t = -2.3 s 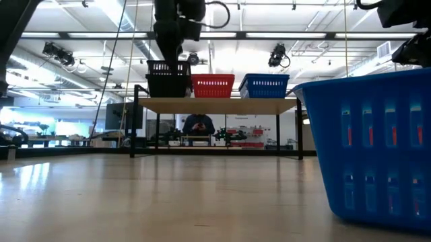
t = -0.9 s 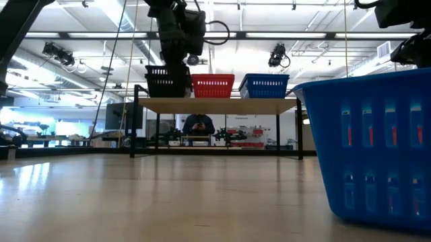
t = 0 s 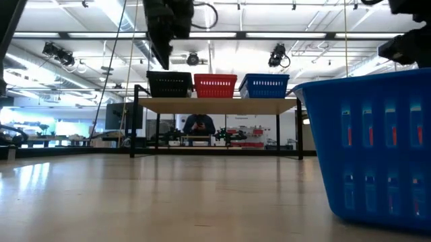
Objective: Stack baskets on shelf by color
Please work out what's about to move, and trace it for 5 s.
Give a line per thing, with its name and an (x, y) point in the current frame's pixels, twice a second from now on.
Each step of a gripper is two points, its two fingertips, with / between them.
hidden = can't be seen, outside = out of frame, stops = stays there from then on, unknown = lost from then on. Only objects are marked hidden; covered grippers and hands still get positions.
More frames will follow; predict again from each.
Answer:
red plastic basket: (389, 152) (389, 152) (389, 152) (389, 148) (333, 115) (268, 77) (221, 53) (219, 66) (216, 82) stops
robot's left gripper: (167, 71)/(167, 65) (161, 28)/(164, 19) outside outside outside outside outside outside outside outside outside
robot's right gripper: outside outside outside outside (338, 39)/(338, 39) (242, 42)/(242, 42) (215, 60)/(215, 60) (216, 65)/(216, 66) (217, 64)/(218, 67) (266, 39)/(263, 49) (350, 10)/(333, 30)

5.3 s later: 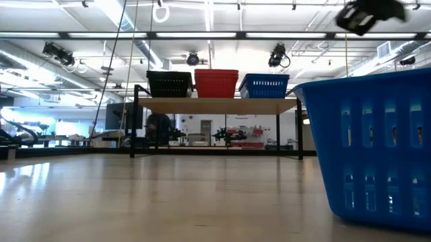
blue plastic basket: (374, 148) (374, 148) (374, 148) (374, 148) (371, 148) (366, 148) (358, 148) (351, 148) (350, 147) (353, 127) (357, 95)
robot's right gripper: outside/(401, 19) outside outside outside outside outside outside outside outside outside outside

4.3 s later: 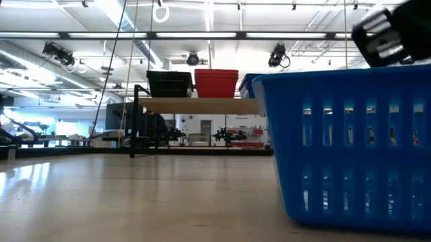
blue plastic basket: (350, 147) (358, 95) (343, 84) (279, 27) (270, 42) (271, 53) (268, 71) (265, 83) stops
robot's left gripper: outside outside outside outside outside outside outside outside outside outside (146, 30)/(146, 30)
robot's right gripper: outside outside (410, 91)/(407, 92) (288, 33)/(288, 34) (272, 55)/(272, 55) (274, 71)/(273, 71) (275, 68)/(275, 69) (274, 55)/(273, 58) (285, 21)/(285, 27) (316, 28)/(317, 28) (324, 59)/(324, 59)

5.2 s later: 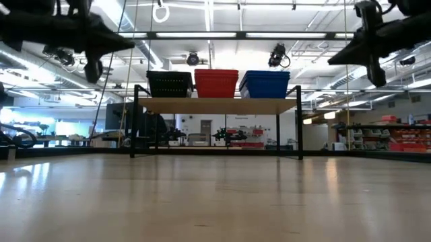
robot's left gripper: (137, 44)/(137, 44) (124, 73)/(124, 73) (121, 74)/(121, 74) (118, 74)/(118, 73) (119, 84)/(119, 83) stops
robot's right gripper: (327, 62)/(327, 63) (334, 82)/(334, 82) (329, 80)/(329, 80) (343, 80)/(343, 80) (349, 93)/(348, 93) (348, 94)/(348, 94) (337, 100)/(337, 100) (335, 94)/(334, 94) stops

